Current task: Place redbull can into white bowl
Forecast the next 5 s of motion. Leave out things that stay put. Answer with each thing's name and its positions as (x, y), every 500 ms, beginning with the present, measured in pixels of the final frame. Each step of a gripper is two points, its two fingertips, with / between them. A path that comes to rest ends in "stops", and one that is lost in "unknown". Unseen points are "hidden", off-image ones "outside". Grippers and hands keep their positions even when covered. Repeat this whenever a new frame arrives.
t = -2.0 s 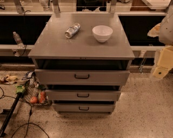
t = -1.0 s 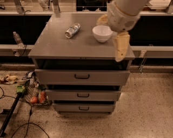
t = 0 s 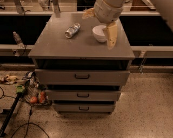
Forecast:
robot gripper: (83, 18)/(110, 49) (72, 8)/(100, 36) (66, 6)/(93, 33) (63, 8)/(88, 34) (60, 9)/(84, 35) (57, 10)/(82, 34) (58, 12)/(83, 34) (58, 14)/(83, 32) (57, 16)/(82, 31) (61, 22)/(79, 32) (65, 27)/(76, 32)

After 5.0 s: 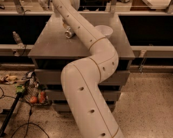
silver and blue Red Bull can: (73, 30) (74, 28) (81, 19) (91, 11) (100, 10) (101, 14) (101, 16) (103, 17) (106, 18) (104, 19) (102, 20)
robot gripper: (65, 27)/(76, 32) (68, 25)/(78, 30) (77, 15)/(86, 22) (89, 6)/(96, 16) (98, 6)/(105, 15) (97, 10)/(104, 21) (96, 11)/(104, 24) (101, 12)/(107, 23) (103, 14)/(110, 23) (102, 15)/(109, 24) (99, 17)/(106, 25)

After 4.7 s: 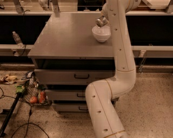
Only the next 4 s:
silver and blue Red Bull can: (104, 20) (102, 20) (104, 20) (106, 20) (104, 22) (103, 24) (107, 26) stops
robot gripper: (101, 16)/(108, 24) (100, 17)/(107, 24) (102, 17)/(108, 24) (103, 18)/(109, 25) (101, 20)/(107, 26) (100, 22)/(108, 28) (94, 22)/(111, 32) (96, 21)/(113, 31) outside

